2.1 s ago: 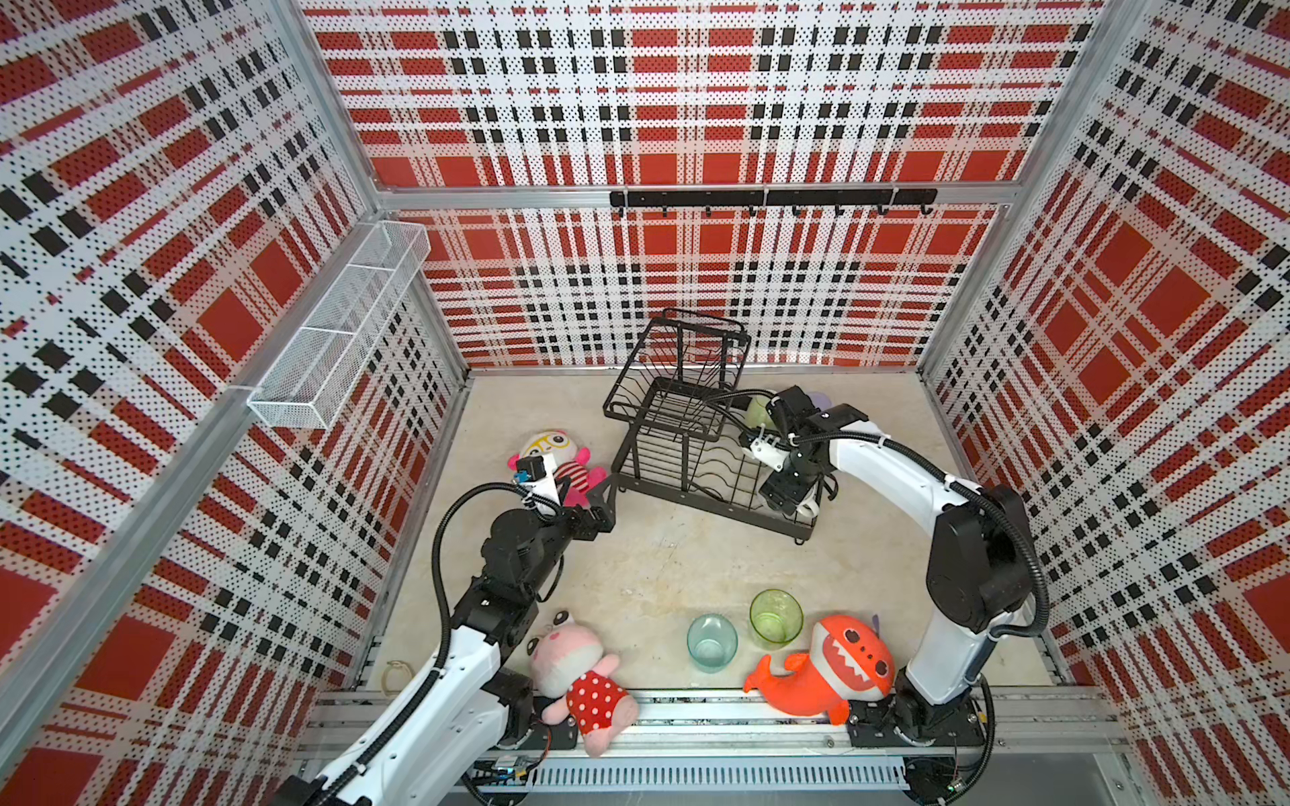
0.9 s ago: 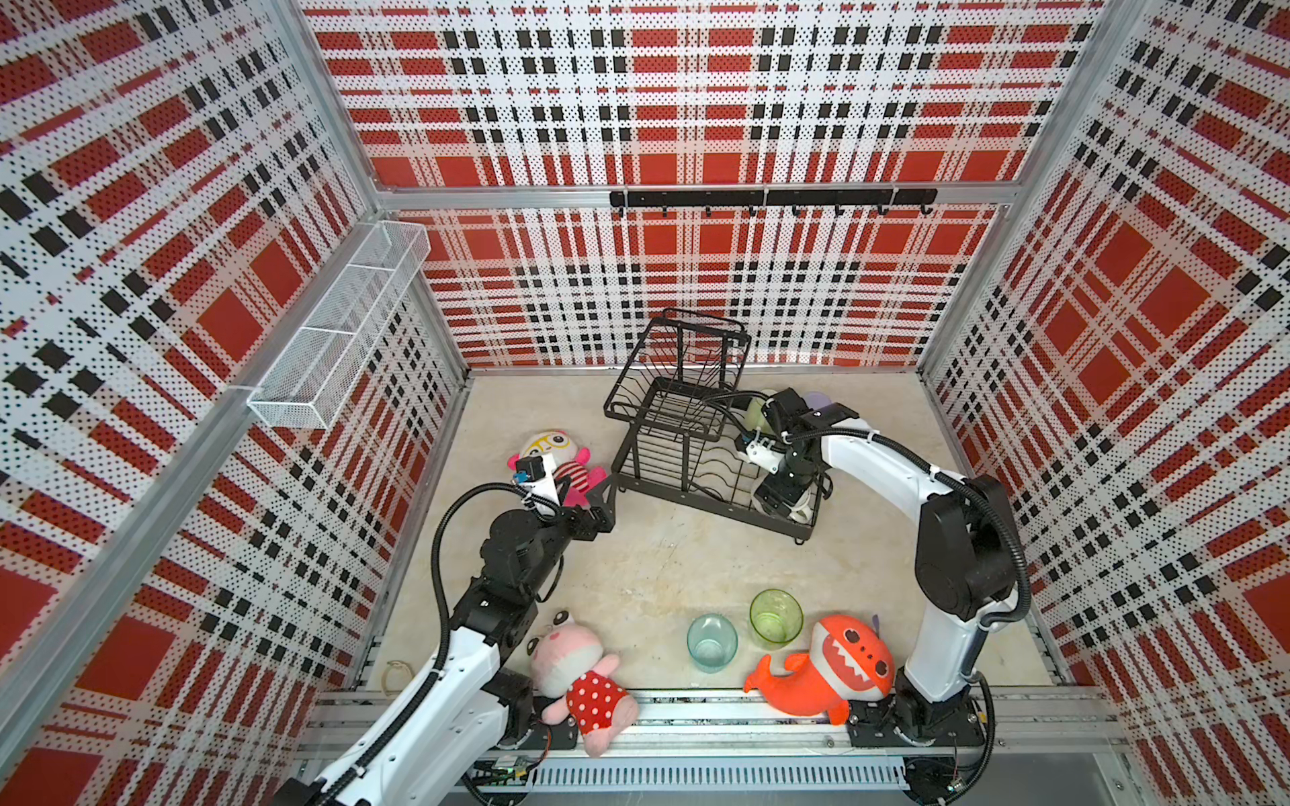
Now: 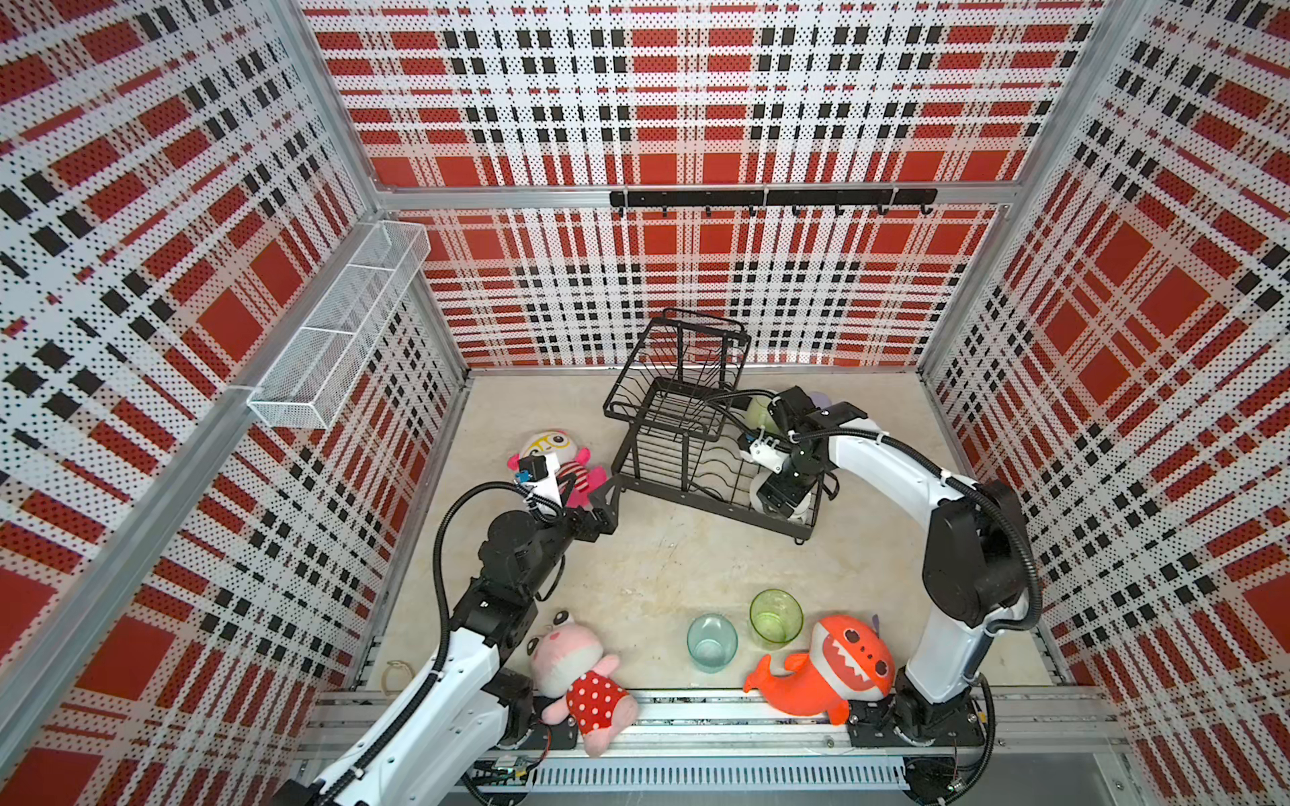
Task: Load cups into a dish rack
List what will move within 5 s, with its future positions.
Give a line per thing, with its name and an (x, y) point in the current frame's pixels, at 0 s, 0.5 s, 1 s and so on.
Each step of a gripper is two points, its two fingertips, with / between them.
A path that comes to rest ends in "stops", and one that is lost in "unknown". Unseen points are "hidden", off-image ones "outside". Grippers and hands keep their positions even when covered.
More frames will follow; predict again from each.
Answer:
robot's left gripper: (577, 476)/(621, 480) (630, 481)/(674, 509) (710, 490)/(754, 537) (744, 504)/(782, 557) (738, 514)/(762, 552) (737, 504)/(763, 539) (759, 503)/(773, 527) (757, 506)/(763, 518) stops
robot's right gripper: (771, 510)/(795, 479) (778, 506)/(806, 475) (776, 486)/(808, 461) (773, 468)/(806, 464) (770, 480)/(797, 500) (774, 487)/(798, 519) (770, 484)/(792, 518) (771, 482)/(793, 518) stops

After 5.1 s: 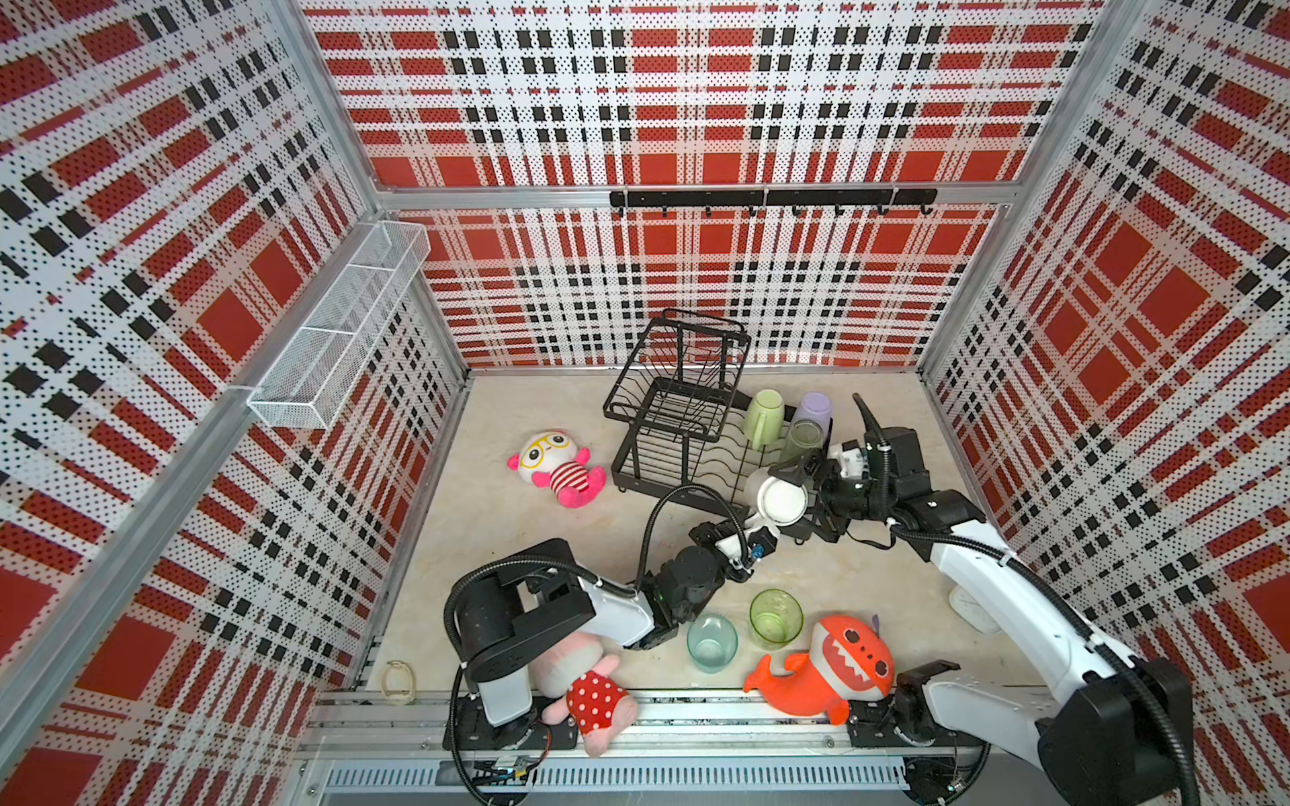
white mug: (780, 502) (780, 488) (773, 462) (767, 456) (761, 452) stops
robot's left gripper: (750, 511)/(756, 518) (748, 501)/(754, 507) (741, 486)/(747, 491) (747, 476)/(753, 480) (740, 474)/(747, 478) (744, 471)/(751, 474) stops
robot's right gripper: (772, 470)/(793, 512) (805, 438)/(824, 479) (836, 437)/(859, 476) (849, 439)/(874, 478) (858, 445)/(885, 485) (873, 453)/(908, 492) stops

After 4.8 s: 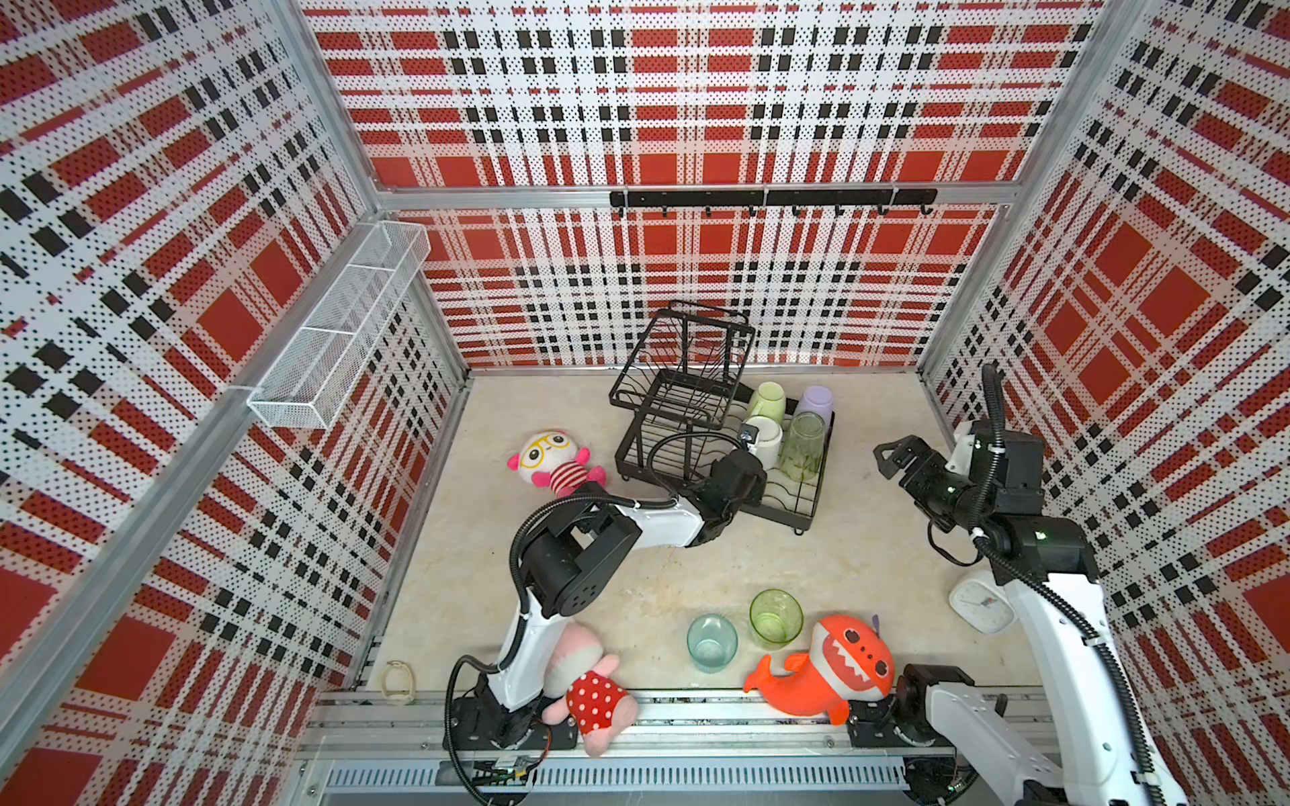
green translucent cup: (776, 617) (776, 617) (776, 617) (776, 617) (776, 617) (776, 617) (776, 617) (776, 617) (776, 617) (775, 570) (777, 512)
robot's left gripper: (747, 462)/(754, 464) (750, 463)/(757, 465) (747, 460)/(756, 463) (745, 456)/(757, 459) (742, 453)/(757, 458) (752, 460)/(771, 467) (734, 447)/(761, 459) (677, 420)/(722, 436) (649, 408)/(700, 420) (658, 415)/(707, 430) (646, 405)/(695, 416)
robot's right gripper: (879, 449)/(917, 487) (879, 449)/(917, 487) (880, 448)/(918, 486) (881, 446)/(919, 484) (872, 451)/(911, 485) (845, 482)/(883, 510) (785, 562)/(826, 575) (773, 605)/(815, 609) (777, 608)/(800, 610) (788, 603)/(792, 604) (792, 526)/(796, 526)

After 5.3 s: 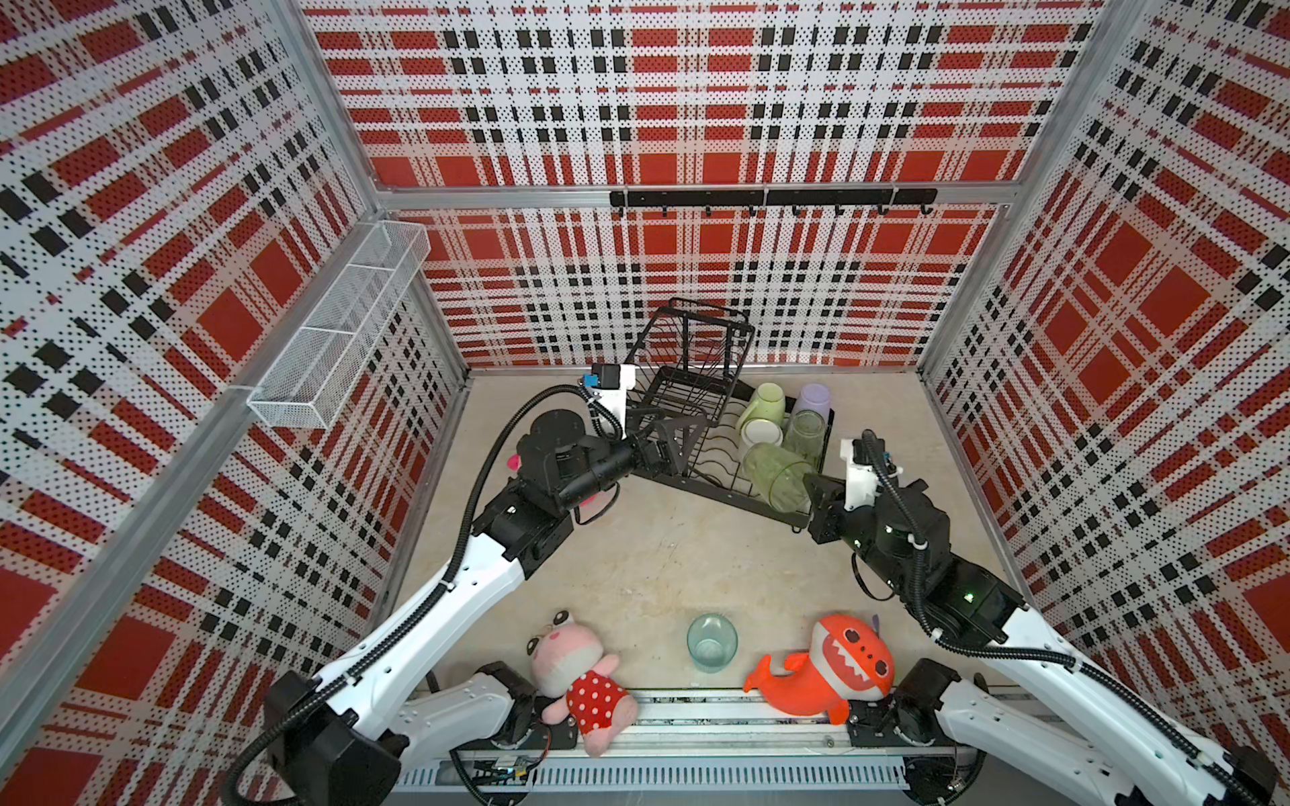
green translucent cup: (778, 478) (770, 468) (762, 459) (755, 464) (749, 464) (744, 466) (745, 456) (767, 455) (788, 470) stops
robot's left gripper: (665, 413)/(704, 422) (708, 434)/(726, 430) (729, 447)/(738, 441) (736, 455)/(739, 445) (739, 456)/(739, 444) (737, 461)/(737, 449) (726, 454)/(731, 447) (749, 439)/(780, 449) (765, 452)/(803, 471) (772, 454)/(807, 474) (771, 461)/(804, 482)
robot's right gripper: (805, 478)/(809, 477) (814, 448)/(818, 446) (788, 450)/(792, 447) (781, 454)/(785, 451) (774, 453)/(778, 449) (765, 460)/(787, 439) (778, 483)/(834, 441) (858, 450)/(917, 461) (875, 466)/(931, 484) (863, 470)/(917, 484) (862, 469)/(917, 482)

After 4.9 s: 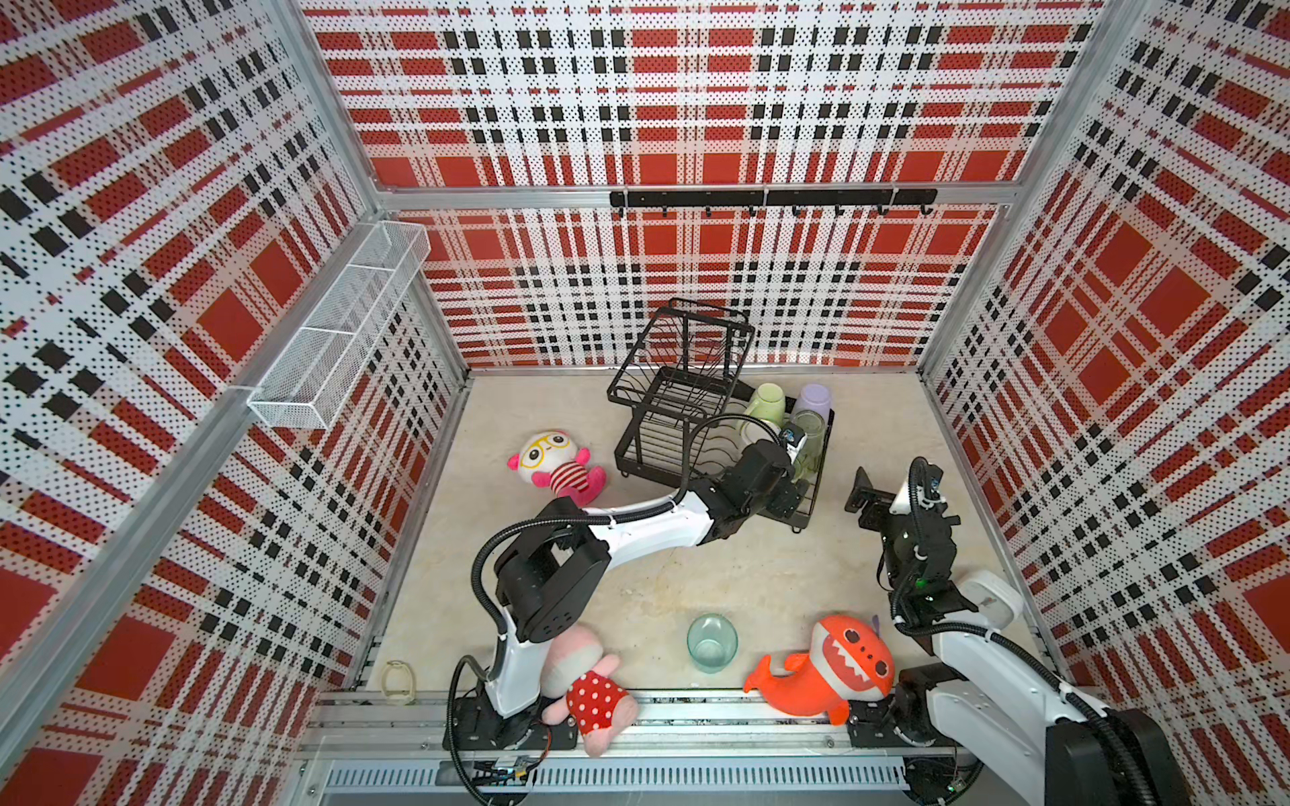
teal translucent cup: (712, 643) (712, 643) (712, 643) (712, 643) (712, 643) (712, 643) (712, 643) (712, 643) (709, 637) (718, 583) (738, 529)
robot's left gripper: (771, 462)/(804, 483) (779, 453)/(812, 473) (779, 464)/(810, 484) (779, 466)/(813, 488) (782, 456)/(823, 483) (771, 428)/(818, 462) (727, 526)/(758, 578) (699, 582)/(719, 638) (701, 606)/(707, 626) (720, 577)/(721, 580) (715, 519)/(717, 521)
robot's right gripper: (862, 469)/(916, 482) (863, 469)/(918, 482) (865, 469)/(920, 482) (863, 473)/(918, 485) (866, 456)/(920, 473) (853, 457)/(905, 471) (846, 467)/(897, 479) (848, 467)/(900, 479) (855, 468)/(908, 482) (856, 467)/(909, 481) (819, 448)/(861, 452)

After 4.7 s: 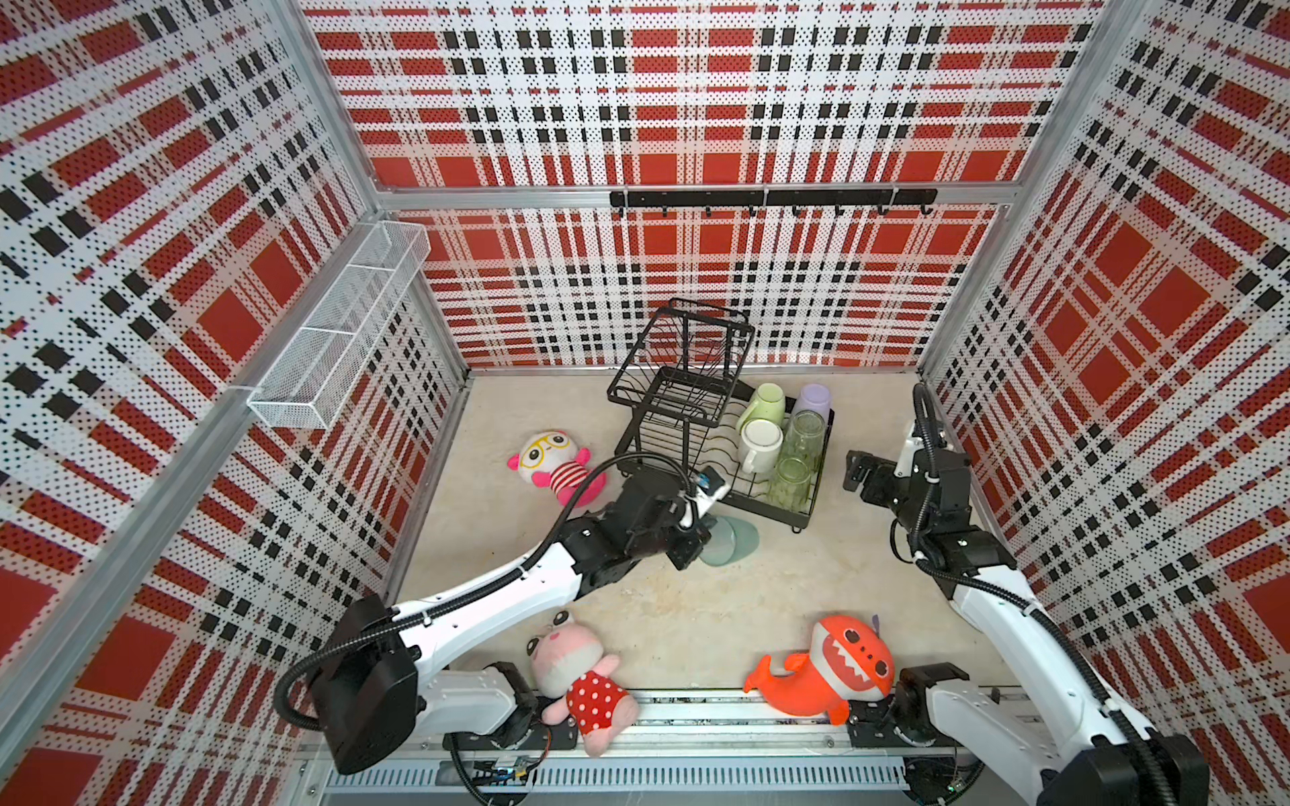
teal translucent cup: (728, 540) (748, 520) (760, 524) (758, 522) (756, 522) (756, 522) (753, 518) (750, 512) (758, 482) (754, 465) (754, 464)
robot's left gripper: (714, 524)/(716, 526) (726, 506)/(727, 508) (740, 514)/(741, 515) (739, 511)/(740, 512) (739, 511)/(740, 512) (740, 512)/(741, 514) (737, 508)/(739, 512) (711, 502)/(718, 512) (676, 489)/(690, 498) (662, 490)/(679, 496) (658, 491)/(676, 497)
robot's right gripper: (851, 454)/(903, 469) (797, 468)/(830, 469) (771, 502)/(786, 495) (761, 530)/(761, 519) (758, 529)/(756, 519) (749, 529)/(744, 516) (742, 522)/(740, 513) (741, 512)/(745, 502) (743, 482)/(767, 473) (737, 468)/(768, 462) (737, 466)/(770, 460)

